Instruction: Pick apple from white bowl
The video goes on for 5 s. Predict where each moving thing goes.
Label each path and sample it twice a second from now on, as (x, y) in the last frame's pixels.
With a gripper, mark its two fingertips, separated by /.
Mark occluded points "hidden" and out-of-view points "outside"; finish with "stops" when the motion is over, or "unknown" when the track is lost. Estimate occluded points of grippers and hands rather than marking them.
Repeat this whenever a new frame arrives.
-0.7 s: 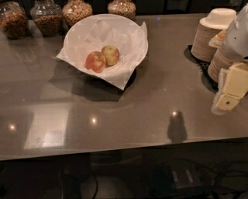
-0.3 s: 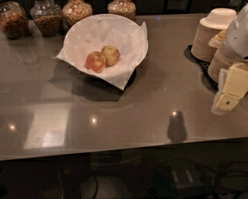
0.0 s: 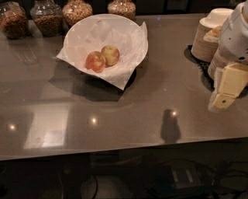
robot gripper with yellowish fingers: (204, 38)/(212, 110) (185, 25)/(197, 96) (160, 11)/(177, 79) (138, 3)/(157, 61) (113, 0)/(135, 51) (110, 2)/(133, 52) (106, 4)/(128, 55) (100, 6)/(122, 58) (96, 10)/(119, 61) (93, 18)/(115, 62) (92, 34)/(105, 57)

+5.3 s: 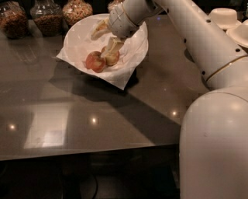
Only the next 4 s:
red apple: (95, 62) (95, 62) (95, 62) (95, 62) (95, 61) (95, 60) (95, 61) (95, 59) (95, 54)
robot gripper with yellowish fingers: (92, 38)/(102, 57) (90, 38)/(104, 61) (88, 38)/(104, 65) (86, 40)/(102, 69) (86, 44)/(100, 70) (86, 49)/(98, 70) (86, 51)/(97, 71) (86, 51)/(98, 70) (86, 45)/(99, 65)

